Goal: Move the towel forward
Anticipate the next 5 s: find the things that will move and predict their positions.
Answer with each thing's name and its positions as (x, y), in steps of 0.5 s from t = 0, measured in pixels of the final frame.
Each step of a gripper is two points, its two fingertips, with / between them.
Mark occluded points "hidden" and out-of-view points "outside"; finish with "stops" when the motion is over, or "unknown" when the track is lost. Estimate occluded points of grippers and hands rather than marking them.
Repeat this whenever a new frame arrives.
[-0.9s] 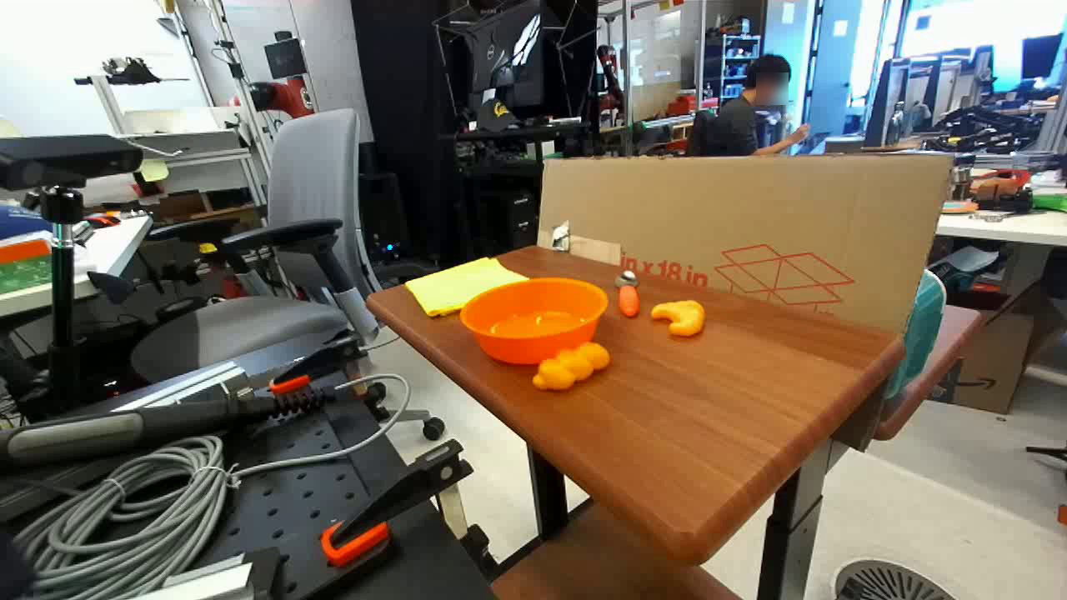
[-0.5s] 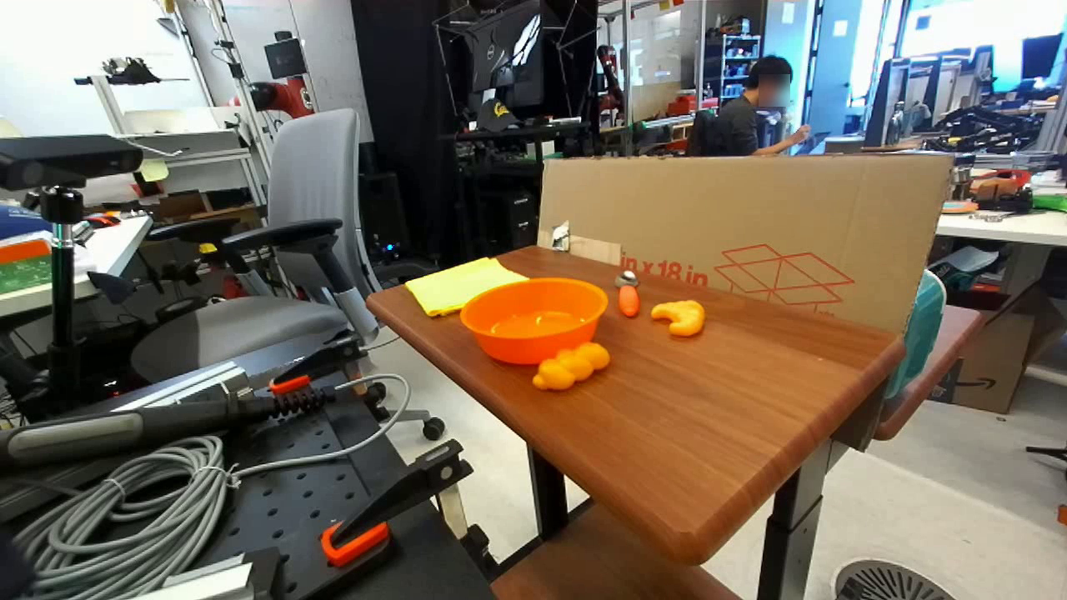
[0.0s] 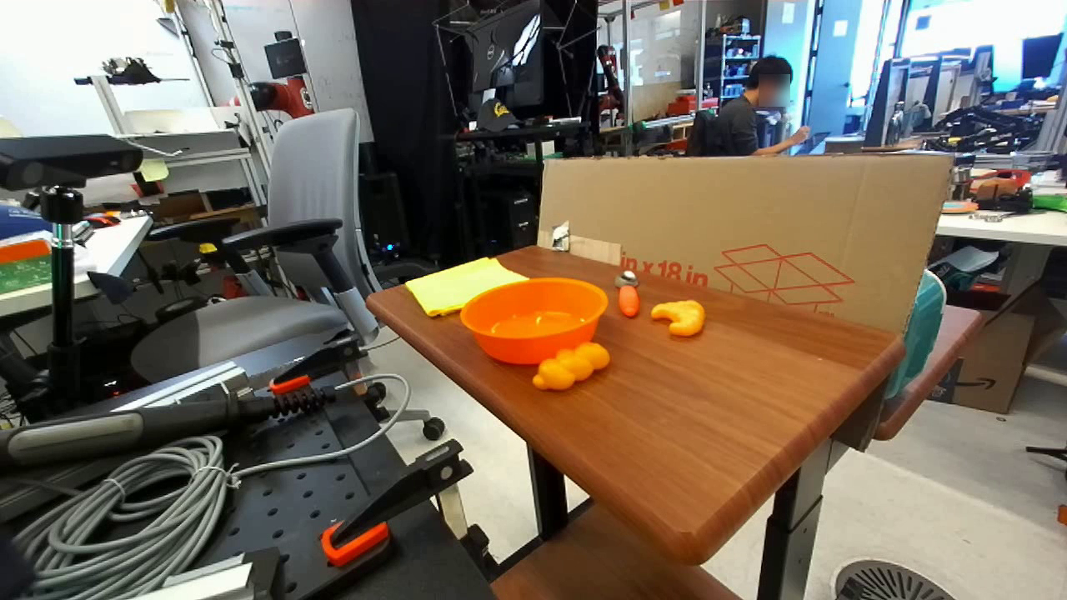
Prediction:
yellow towel: (464, 283) (464, 283) (464, 283) (464, 283) (464, 283) (464, 283) (464, 283) (465, 283) (473, 283) (498, 281) (525, 278)
gripper: outside outside outside (378, 75)/(346, 89) (428, 181)/(393, 179) (458, 234)/(424, 224) (463, 271)/(432, 258) (467, 292)/(438, 278) (477, 293)/(450, 279) (508, 287)/(481, 273) (537, 287)/(509, 273)

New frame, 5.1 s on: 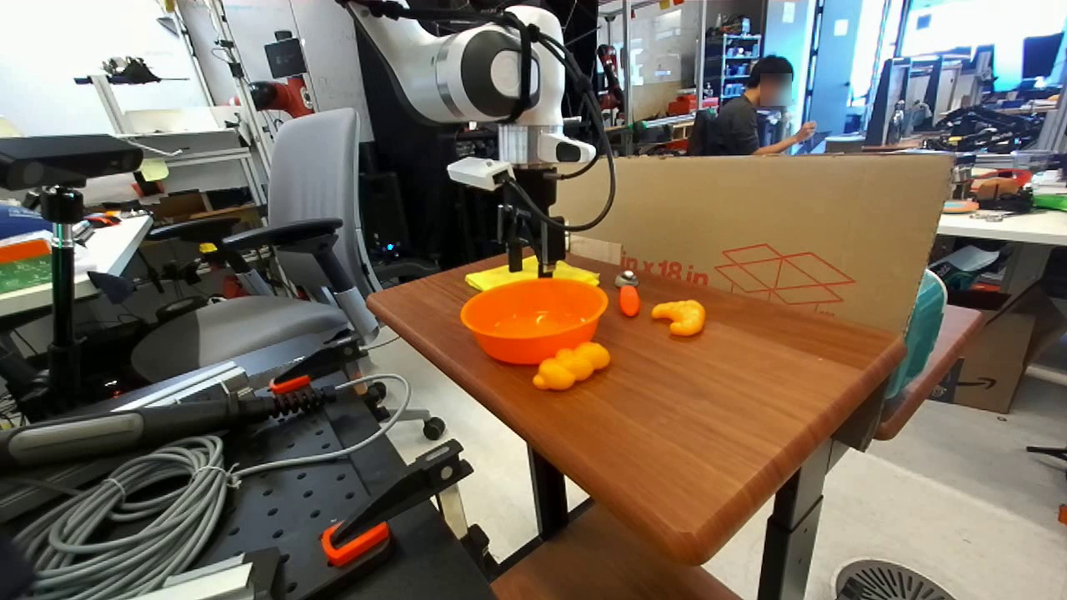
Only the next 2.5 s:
gripper: (544, 286)/(516, 272) (571, 287)/(543, 271) (586, 293)/(559, 274) (614, 291)/(588, 269) (617, 285)/(592, 262) (595, 265)/(570, 244)

